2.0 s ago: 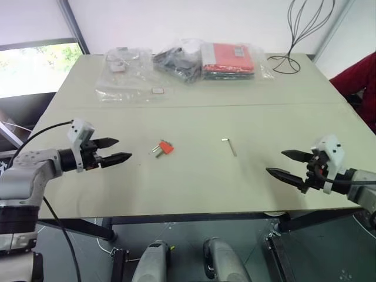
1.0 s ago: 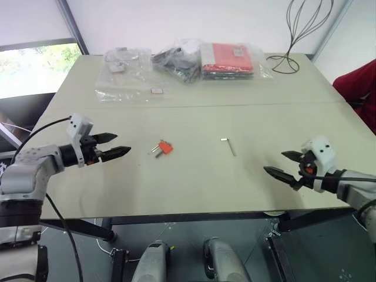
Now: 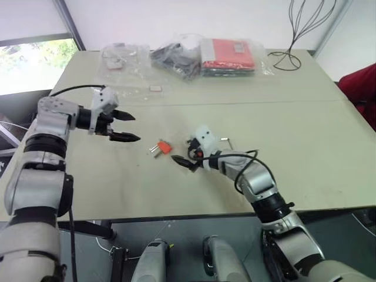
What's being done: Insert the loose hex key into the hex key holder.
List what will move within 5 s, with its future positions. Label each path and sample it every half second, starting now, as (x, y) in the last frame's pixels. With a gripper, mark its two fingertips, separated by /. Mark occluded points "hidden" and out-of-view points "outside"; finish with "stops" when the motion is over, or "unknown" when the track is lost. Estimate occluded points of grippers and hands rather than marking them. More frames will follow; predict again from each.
orange hex key holder with keys: (163, 148) (159, 146) (159, 146) (172, 136) (185, 110) (186, 106) (187, 103) (189, 102) (192, 101) (186, 108) (179, 119)
left gripper: (136, 119)/(141, 139) (126, 124)/(133, 142) (126, 127)/(135, 145) (130, 123)/(139, 140) (163, 100)/(168, 108) (174, 97)/(179, 108) (184, 94)/(190, 107) (191, 96)/(196, 104) (193, 99)/(197, 103) (187, 106)/(191, 110) (180, 118)/(184, 122)
right gripper: (186, 142)/(170, 156) (167, 145)/(153, 161) (166, 145)/(161, 152) (180, 133)/(176, 142) (190, 103)/(193, 116) (192, 99)/(194, 112) (194, 95)/(196, 109) (195, 93)/(196, 108) (197, 92)/(197, 109) (205, 99)/(203, 122) (217, 109)/(212, 131)

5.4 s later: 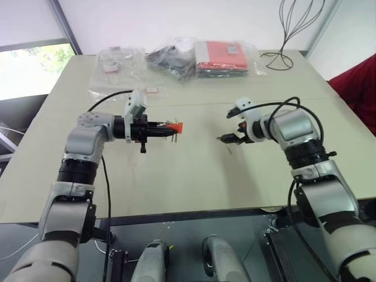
orange hex key holder with keys: (173, 129) (180, 122) (187, 113) (193, 105) (198, 99) (200, 93) stops
silver hex key: (226, 145) (223, 114) (220, 77) (216, 39) (214, 45) (212, 56) (212, 61) (212, 64) (211, 67) (209, 65) (209, 64)
left gripper: (175, 127)/(179, 132) (181, 119)/(185, 124) (188, 111)/(192, 115) (195, 102)/(199, 106) (200, 97)/(203, 101) (201, 91)/(204, 95) stops
right gripper: (226, 117)/(219, 139) (223, 95)/(217, 110) (220, 65)/(216, 73) (218, 35)/(214, 35) (216, 41)/(212, 41) (214, 51)/(210, 52) (214, 56)/(210, 56) (213, 59)/(209, 59) (213, 62)/(209, 62) (211, 60)/(207, 60) (210, 59)/(206, 60)

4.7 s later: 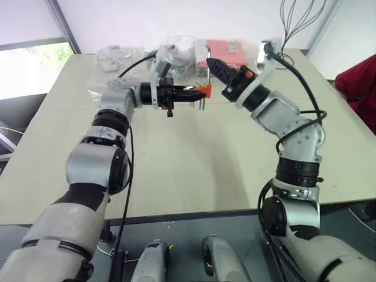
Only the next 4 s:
orange hex key holder with keys: (201, 93) (201, 93) (202, 91) (201, 90) (201, 96) (201, 95) (199, 91) (180, 120) (173, 140)
silver hex key: (209, 64) (209, 65) (211, 61) (212, 63) (209, 72) (209, 77) (205, 93) (186, 122) (178, 141)
left gripper: (203, 91)/(207, 95) (203, 90)/(206, 94) (203, 88)/(207, 91) (202, 87)/(206, 91) (203, 94)/(206, 98) (203, 93)/(207, 97) (199, 89)/(203, 92) (181, 117)/(185, 121) (158, 126)/(166, 134)
right gripper: (210, 59)/(206, 59) (210, 59)/(206, 60) (213, 56)/(209, 56) (215, 57)/(211, 57) (211, 66)/(207, 67) (211, 68)/(205, 69) (220, 76)/(203, 78) (233, 88)/(217, 96) (233, 95)/(216, 104)

